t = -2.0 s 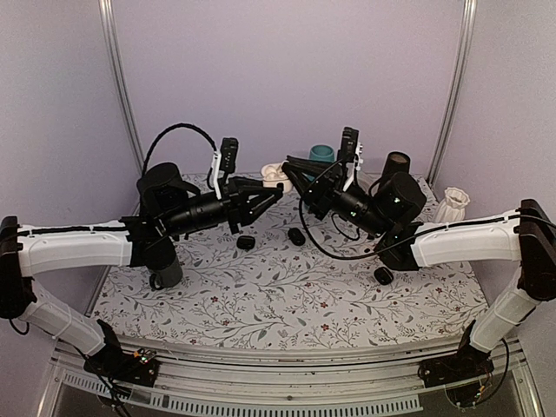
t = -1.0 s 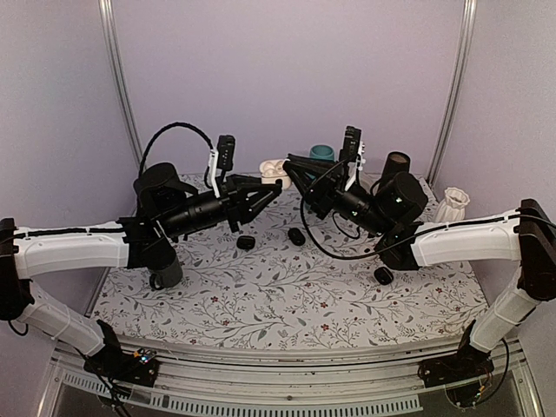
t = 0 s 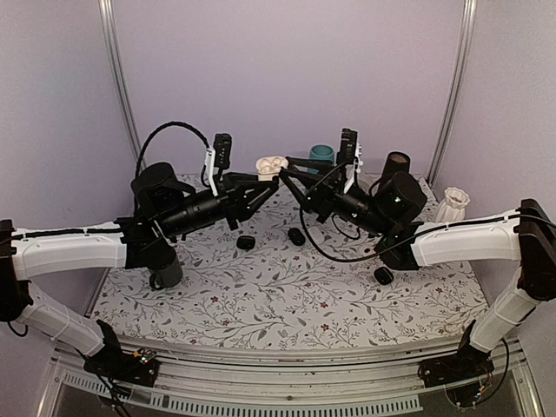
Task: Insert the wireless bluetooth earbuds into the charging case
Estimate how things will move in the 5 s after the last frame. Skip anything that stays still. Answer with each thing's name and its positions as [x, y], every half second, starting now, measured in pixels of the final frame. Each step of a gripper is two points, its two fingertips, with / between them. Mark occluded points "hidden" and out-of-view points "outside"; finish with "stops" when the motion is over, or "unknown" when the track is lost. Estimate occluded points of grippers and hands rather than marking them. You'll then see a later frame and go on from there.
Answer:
white earbud charging case: [272, 170] [271, 169] [271, 169] [272, 178] [276, 189] [277, 193] [277, 193] [275, 189] [275, 190] [274, 191] [271, 198]
white wireless earbud: [277, 166] [276, 165] [277, 166] [278, 174] [283, 186] [283, 190] [283, 190] [281, 187] hidden hidden hidden
robot's left gripper: [272, 180]/[275, 183] [270, 177]/[274, 181] [270, 179]/[274, 183] [271, 187]/[274, 192] [275, 198]/[276, 204] [277, 202]/[277, 208] [276, 202]/[277, 207] [274, 197]/[276, 203] [273, 197]/[275, 202] [273, 197]/[274, 202] [269, 203]/[272, 206]
robot's right gripper: [280, 175]/[285, 165] [276, 188]/[283, 176] [293, 180]/[302, 169] [296, 184]/[303, 177] [298, 187]/[304, 174] [292, 191]/[298, 178] [287, 189]/[293, 176] [284, 189]/[289, 177] [289, 188]/[288, 176] [284, 199]/[279, 189] [295, 177]/[305, 167]

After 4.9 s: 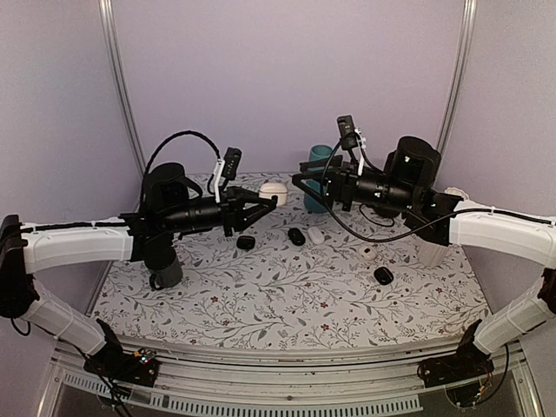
white earbud charging case: [273, 194] [262, 231] [256, 252] [249, 255] [245, 259] stops
robot's left gripper: [271, 200]/[273, 203] [259, 237]/[263, 238] [252, 258]/[256, 258] [246, 261]/[251, 260] [241, 263]/[248, 262] [235, 263]/[249, 261] [230, 258]/[249, 257] [225, 252]/[249, 250] [222, 229]/[247, 228] [207, 193]/[232, 195] [181, 188]/[209, 188]
robot's right gripper: [294, 179]/[301, 168] [303, 181]/[323, 170] [309, 184]/[331, 172] [310, 185]/[332, 173] [309, 185]/[332, 173] [310, 186]/[332, 173] [310, 187]/[332, 174] [310, 186]/[332, 174] [310, 186]/[332, 174] [320, 182]/[345, 172] [384, 189]/[414, 190]

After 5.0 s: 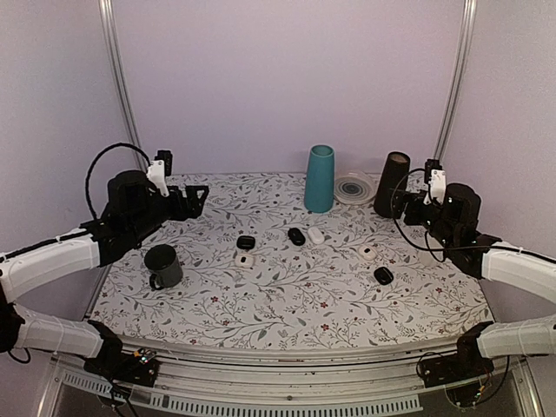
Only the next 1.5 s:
white ribbed vase: [442, 228] [466, 228] stops
robot's left gripper: [178, 189]/[206, 189] [137, 211]/[167, 207] [120, 219]/[150, 214] [119, 223]/[150, 221]
robot's right gripper: [390, 191]/[420, 193] [432, 214]/[461, 220] [427, 211]/[455, 214] [427, 211]/[456, 214]

